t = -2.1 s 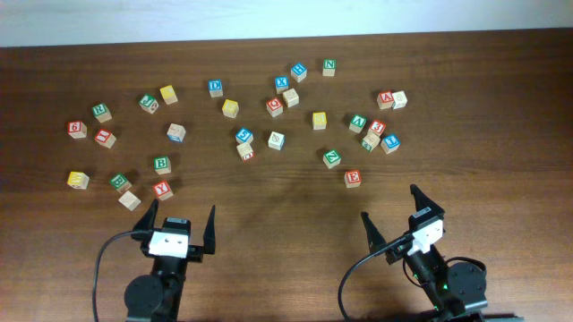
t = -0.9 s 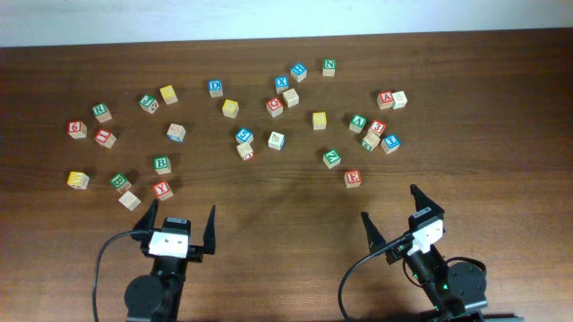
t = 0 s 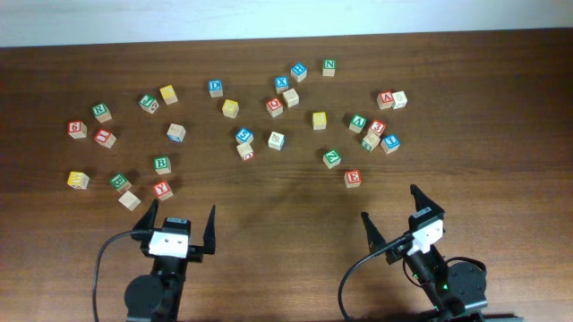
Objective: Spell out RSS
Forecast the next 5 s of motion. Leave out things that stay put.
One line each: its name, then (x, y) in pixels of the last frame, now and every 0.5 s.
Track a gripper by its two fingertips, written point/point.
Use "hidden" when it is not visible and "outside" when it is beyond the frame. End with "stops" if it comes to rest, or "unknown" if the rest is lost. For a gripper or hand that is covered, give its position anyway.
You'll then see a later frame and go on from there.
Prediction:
robot's left gripper: (158, 201)/(208, 206) (127, 154)/(181, 156) (152, 119)/(199, 118) (62, 107)/(105, 87) (90, 113)/(118, 100) (100, 115)/(113, 109) (96, 104)/(103, 101) (124, 104)/(132, 102) (220, 183)/(228, 183) stops

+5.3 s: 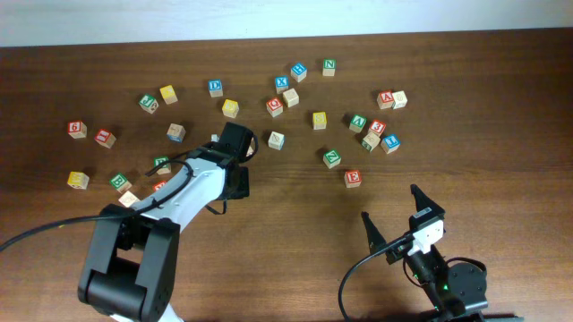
robot's left gripper: (220, 189)/(232, 189) (219, 190)/(233, 189) (217, 189)/(237, 188) (178, 83)/(233, 80) (194, 82)/(239, 87) (201, 91)/(235, 99) (221, 102)/(245, 110) (226, 106)/(239, 109) (228, 106)/(235, 108) (218, 114)/(227, 116) (240, 190)/(247, 189)

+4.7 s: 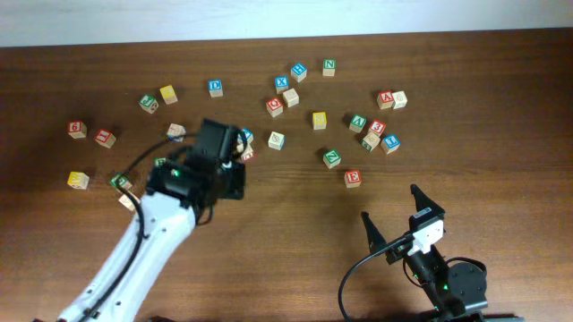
robot's left gripper: (221, 174)/(230, 174) (241, 186)/(249, 186) (242, 183)/(249, 182) (240, 183)/(247, 182) (239, 183)/(249, 182) (237, 186)/(249, 185) (237, 189)/(251, 188) (237, 198)/(251, 197) (208, 166)/(208, 166) (206, 188)/(206, 188) (217, 188)/(217, 188)

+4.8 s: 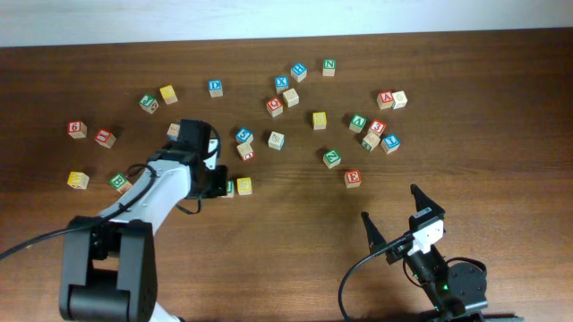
robot's left gripper: (214, 188)/(214, 188) (217, 188)/(217, 188) (222, 188)/(222, 188) (188, 180)/(188, 180) (145, 237)/(199, 240) stops
robot's right gripper: (364, 211)/(405, 190) (364, 211)/(405, 190) (364, 211)/(405, 190) (364, 211)/(405, 190) (360, 213)/(397, 195) (347, 198)/(381, 193) (308, 124)/(345, 116) (299, 117)/(333, 108) (298, 119)/(332, 112) (299, 121)/(331, 119) (303, 121)/(327, 120)

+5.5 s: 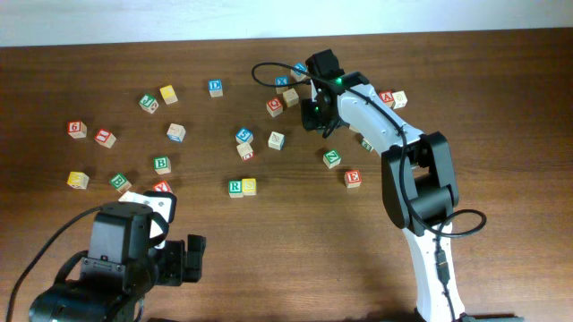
robot's right gripper: (310, 126)/(322, 125) (314, 128)/(320, 128) (316, 115)/(319, 115) (275, 145)/(277, 144) (288, 186)/(290, 185) (274, 170)/(275, 170) (271, 179)/(272, 179) (265, 186)/(267, 186) (263, 187)/(265, 187) (262, 191)/(269, 190) (262, 195)/(274, 193)

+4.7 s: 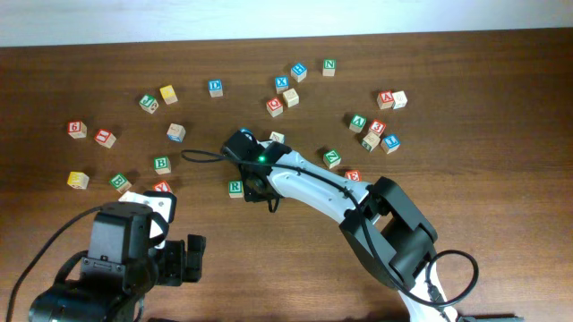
robot's right gripper: (261, 193)/(271, 191) (262, 197)/(275, 195) (261, 203)/(281, 200) (287, 167)/(288, 167) (292, 180)/(292, 180) (281, 189)/(281, 189) (275, 187)/(275, 187) (275, 200)/(275, 200) (268, 197)/(268, 197) (272, 202)/(273, 202) (307, 181)/(307, 181)

